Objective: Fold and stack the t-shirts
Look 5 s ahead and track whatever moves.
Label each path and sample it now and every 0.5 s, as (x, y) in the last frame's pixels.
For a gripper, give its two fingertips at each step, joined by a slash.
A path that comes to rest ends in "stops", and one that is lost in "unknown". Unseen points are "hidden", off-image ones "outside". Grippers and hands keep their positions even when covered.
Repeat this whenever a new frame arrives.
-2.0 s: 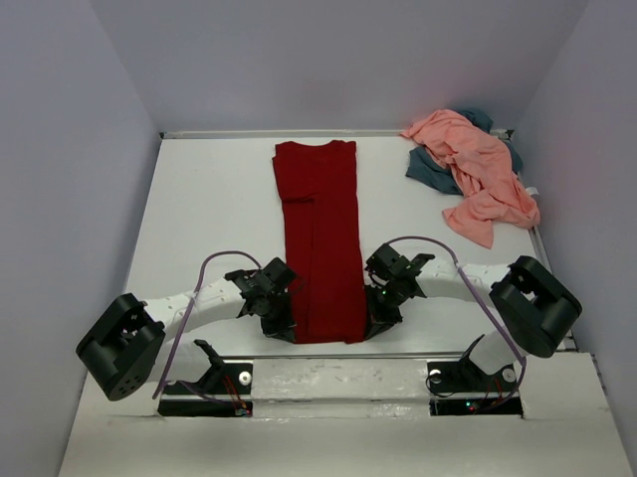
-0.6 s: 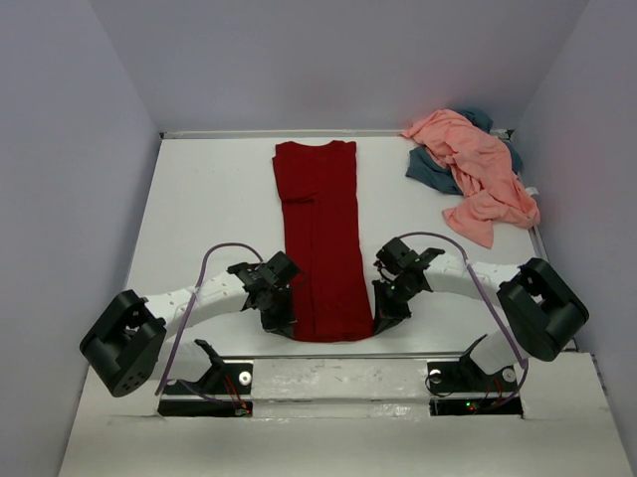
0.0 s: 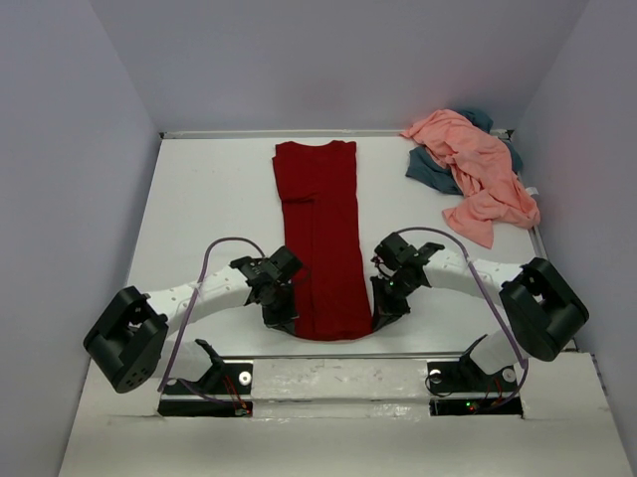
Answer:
dark red t-shirt: (322, 241) (322, 234) (321, 223) (320, 215) (320, 212) (319, 208) (318, 205) stops
robot's left gripper: (294, 330)/(294, 330) (294, 316)/(294, 316) (289, 290)/(289, 290) (287, 267)/(287, 267) (282, 254)/(282, 254) (281, 237)/(281, 237) (278, 227)/(278, 227) (276, 225)/(276, 225) (279, 218)/(279, 218) stops
robot's right gripper: (373, 329)/(373, 329) (374, 313)/(374, 313) (373, 284)/(373, 284) (370, 260)/(370, 260) (366, 247)/(366, 247) (365, 232)/(365, 232) (361, 222)/(361, 222) (358, 219)/(358, 219) stops

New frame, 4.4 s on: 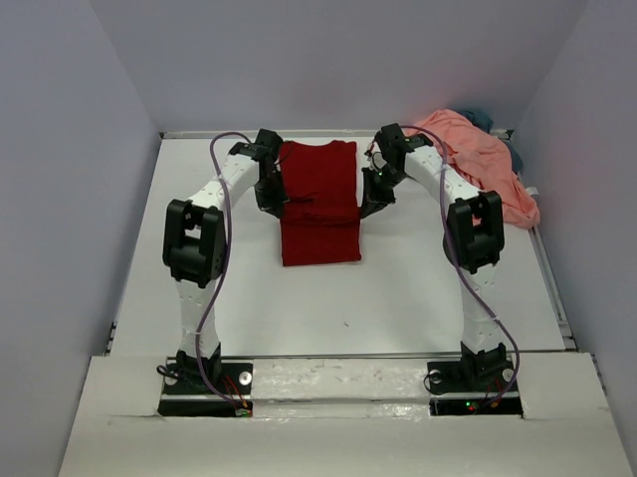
robot's left gripper: (281, 216)/(281, 216) (283, 217)/(283, 217) (283, 218)/(283, 218) (277, 216)/(287, 213) (266, 215)/(287, 209) (262, 235)/(283, 227) (268, 264)/(288, 255) (269, 255)/(289, 246) (270, 259)/(289, 251) (274, 258)/(287, 252) (277, 262)/(291, 255)
robot's right gripper: (362, 217)/(362, 217) (362, 218)/(362, 218) (360, 213)/(360, 213) (354, 215)/(362, 217) (350, 210)/(371, 214) (356, 225)/(373, 233) (357, 250)/(369, 258) (355, 245)/(365, 251) (353, 250)/(359, 255) (355, 256)/(355, 256) (355, 256)/(355, 256)

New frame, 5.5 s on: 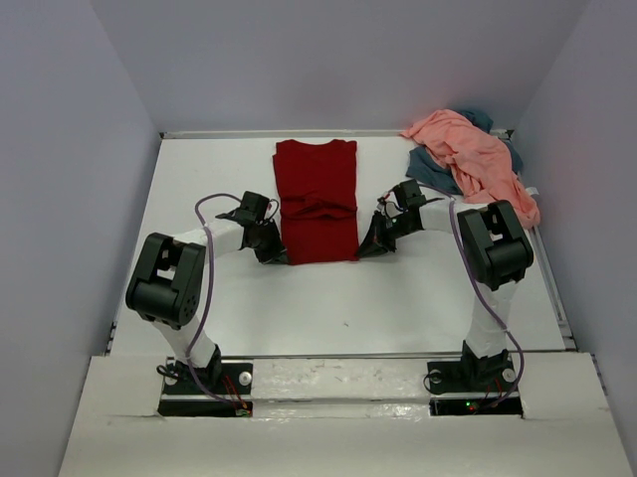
dark red t-shirt: (317, 201) (320, 206) (320, 204) (320, 201) (320, 194) (320, 189) (320, 192) (323, 201) (326, 214) (327, 214) (323, 207)
robot's left gripper: (289, 261)/(289, 261) (286, 263)/(286, 263) (286, 256)/(286, 256) (286, 240)/(286, 240) (284, 228)/(284, 228) (284, 207)/(284, 207) (284, 206)/(284, 206) (281, 228)/(281, 228) (288, 247)/(288, 247) (292, 235)/(292, 235) (283, 201)/(283, 201)
robot's right gripper: (355, 256)/(355, 256) (360, 258)/(360, 258) (362, 253)/(362, 253) (362, 244)/(362, 244) (361, 225)/(361, 225) (359, 214)/(359, 214) (357, 208)/(357, 208) (367, 228)/(367, 228) (375, 245)/(375, 245) (370, 236)/(370, 236) (359, 206)/(359, 206)

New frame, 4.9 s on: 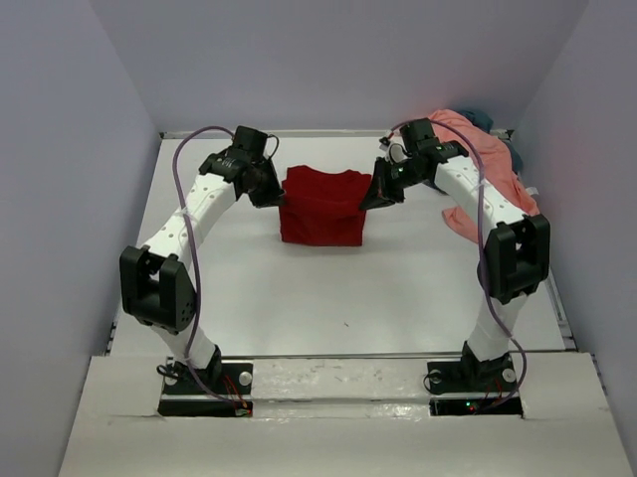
dark red t-shirt: (323, 208) (322, 205) (323, 205) (323, 203) (324, 201) (324, 197) stops
robot's left gripper: (284, 202)/(284, 202) (281, 188)/(281, 188) (288, 188)/(288, 188) (291, 179)/(291, 179) (291, 182)/(291, 182) (290, 175)/(290, 175) (290, 175)/(291, 175) (270, 172)/(294, 162) (270, 190)/(294, 180) (274, 196)/(297, 186) (281, 192)/(297, 185)
robot's right gripper: (361, 208)/(361, 208) (359, 190)/(359, 190) (362, 189)/(362, 189) (364, 185)/(364, 185) (364, 185)/(364, 185) (363, 181)/(363, 181) (362, 178)/(362, 178) (358, 177)/(377, 186) (360, 186)/(378, 196) (356, 193)/(371, 203) (356, 196)/(364, 202)

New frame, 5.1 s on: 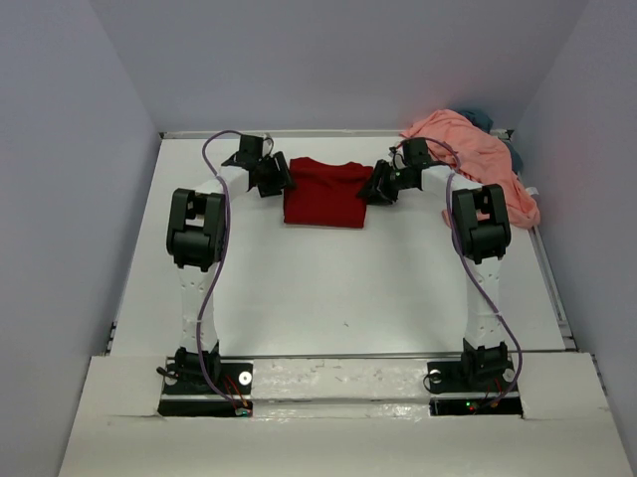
dark red t-shirt: (326, 194) (326, 194) (327, 193) (330, 209) (338, 250) (348, 287) stops
robot's left gripper: (282, 192)/(297, 186) (289, 193)/(296, 190) (295, 192)/(295, 192) (295, 209)/(295, 209) (301, 253)/(301, 253) (306, 290)/(306, 290) (284, 276)/(307, 270) (280, 260)/(302, 254) (292, 254)/(312, 249) (295, 254)/(314, 248) (297, 248)/(316, 243)
robot's right gripper: (357, 197)/(364, 202) (356, 197)/(363, 202) (360, 202)/(360, 202) (363, 213)/(363, 213) (376, 261)/(376, 261) (389, 289)/(389, 289) (383, 275)/(399, 283) (380, 259)/(396, 266) (377, 256)/(387, 262) (379, 255)/(379, 255) (379, 248)/(379, 248)

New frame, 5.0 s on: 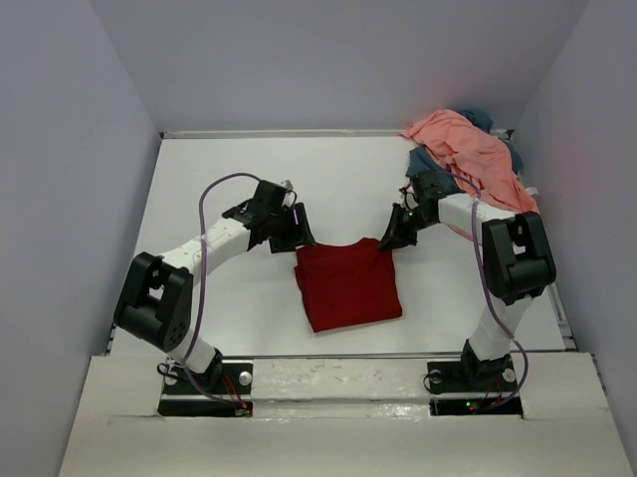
robot's left gripper: (297, 248)/(316, 243) (300, 237)/(320, 232) (326, 232)/(326, 232) (343, 253)/(343, 253) (344, 257)/(344, 257) (344, 261)/(344, 261) (342, 263)/(342, 263) (321, 253)/(321, 253) (308, 256)/(308, 256) (296, 223)/(296, 223) (279, 255)/(297, 248)
robot's right gripper: (379, 248)/(379, 248) (376, 222)/(393, 227) (374, 243)/(374, 243) (361, 250)/(361, 250) (355, 255)/(355, 255) (354, 250)/(354, 250) (354, 250)/(354, 250) (354, 250)/(354, 250) (355, 250)/(355, 250) (356, 244)/(356, 244) (354, 205)/(368, 209)

